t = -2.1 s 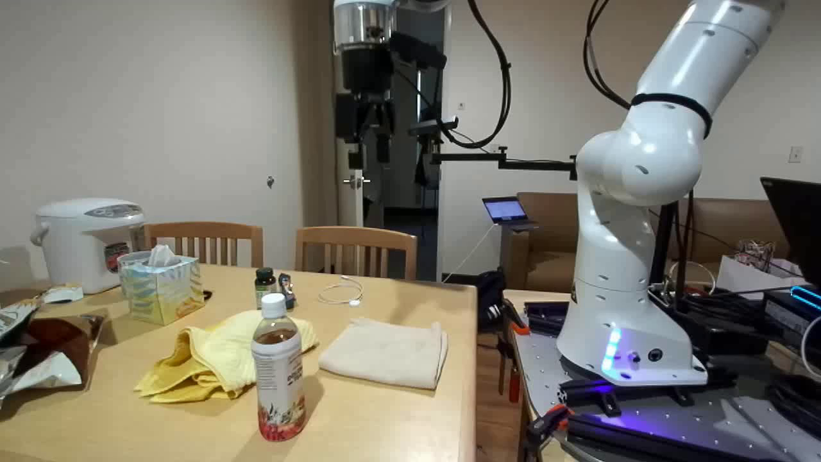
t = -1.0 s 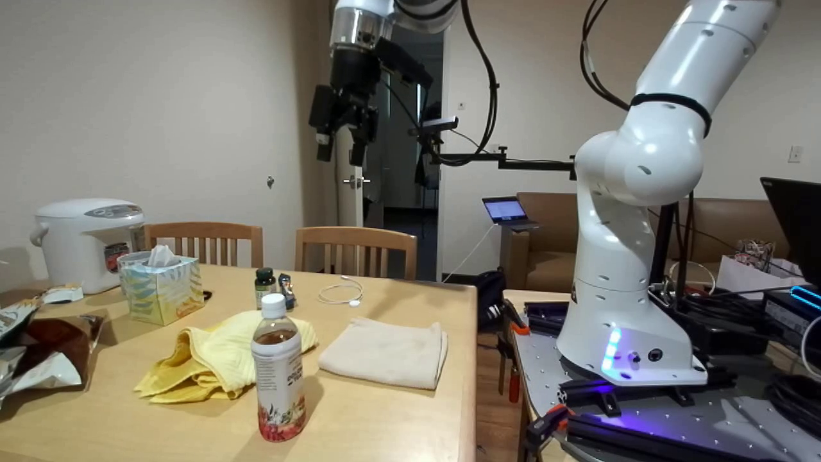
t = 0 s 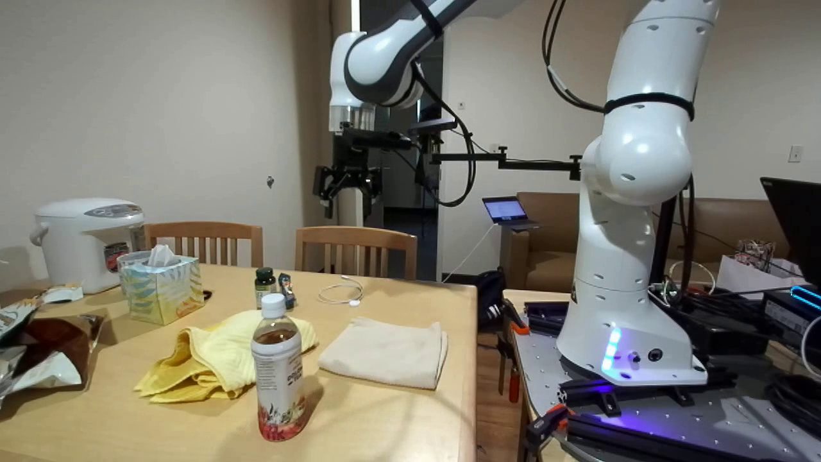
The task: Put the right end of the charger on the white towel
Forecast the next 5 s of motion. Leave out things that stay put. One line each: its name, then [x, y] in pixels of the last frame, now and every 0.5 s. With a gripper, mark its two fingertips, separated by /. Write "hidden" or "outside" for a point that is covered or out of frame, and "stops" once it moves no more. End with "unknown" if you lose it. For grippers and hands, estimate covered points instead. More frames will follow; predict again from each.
gripper: [366, 215]/[331, 218] [376, 238]/[339, 242] [369, 236]/[332, 241] [376, 238]/[342, 243] [379, 249]/[347, 250] [386, 255]/[354, 257] [376, 269]/[344, 271] [389, 275]/[358, 277] [387, 269]/[357, 269] [380, 270]/[350, 270] [376, 269]/[347, 271]

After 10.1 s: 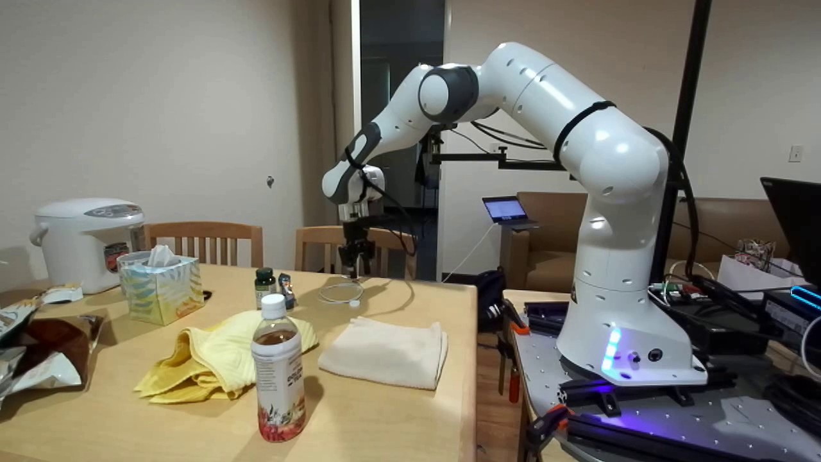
white charger cable: [343, 293] [343, 293] [343, 293] [343, 293] [344, 293] [345, 293] [345, 293] [348, 290] [348, 286] [346, 279] [343, 267]
gripper: [368, 273]/[355, 278] [370, 274]/[351, 280] [371, 276]/[352, 283] [370, 275]/[352, 281] [368, 276]/[359, 280] [364, 278]/[363, 278] [362, 277]/[362, 277] [366, 269]/[366, 269] [367, 263]/[367, 264] [358, 242]/[357, 243] [355, 215]/[354, 215]

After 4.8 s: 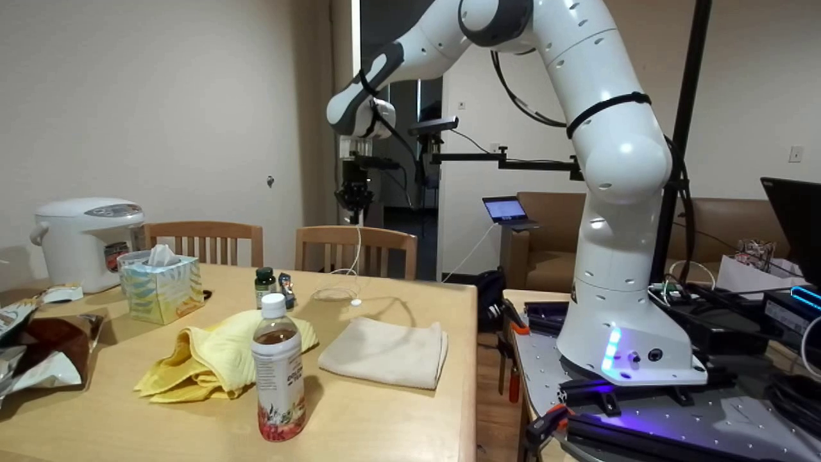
white charger cable: [344, 271] [341, 261] [340, 248] [355, 248] [373, 250] [388, 254] [390, 269] [390, 282] [392, 297] [395, 309] [397, 320]
gripper: [355, 225]/[355, 225] [355, 199]/[354, 199] [358, 168]/[357, 168] [369, 143]/[368, 143] [382, 136]/[381, 136] [385, 173]/[384, 173] [380, 213]/[379, 214] [379, 252]/[378, 253] [380, 301]/[380, 301] [369, 341]/[369, 342] [371, 360]/[371, 361]

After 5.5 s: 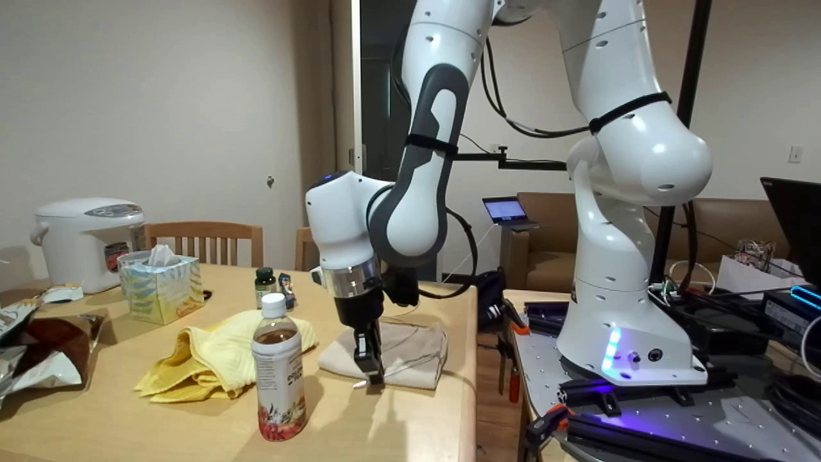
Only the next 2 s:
gripper: [378, 375]/[378, 380] [372, 371]/[368, 393] [365, 360]/[356, 392] [370, 339]/[358, 368] [390, 299]/[374, 323]

